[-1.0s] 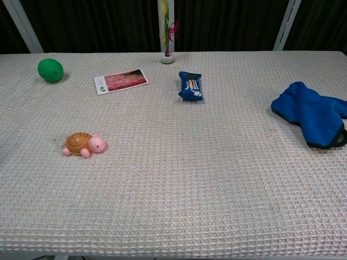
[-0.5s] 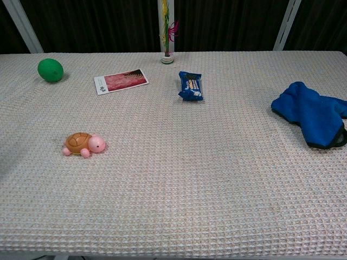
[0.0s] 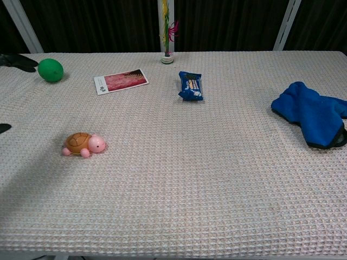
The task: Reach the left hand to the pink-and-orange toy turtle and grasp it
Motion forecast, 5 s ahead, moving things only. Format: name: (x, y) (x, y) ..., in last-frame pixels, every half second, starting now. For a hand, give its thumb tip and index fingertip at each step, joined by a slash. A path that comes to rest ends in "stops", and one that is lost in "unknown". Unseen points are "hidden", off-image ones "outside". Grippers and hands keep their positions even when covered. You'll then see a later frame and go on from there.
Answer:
pink and orange toy turtle: (83, 144) (83, 144) (83, 145) (76, 142) (81, 143) (81, 143) (79, 144) (81, 141) (85, 142) (85, 139) (83, 136)
left robot hand: (11, 126)/(35, 70) (72, 153)/(88, 119) (81, 153)/(89, 134) (81, 146)/(80, 134) (79, 156)/(89, 126) (73, 154)/(82, 126) (74, 149)/(74, 135) (79, 147)/(75, 136) (73, 155)/(88, 111) (78, 147)/(78, 130) (77, 145)/(76, 122)

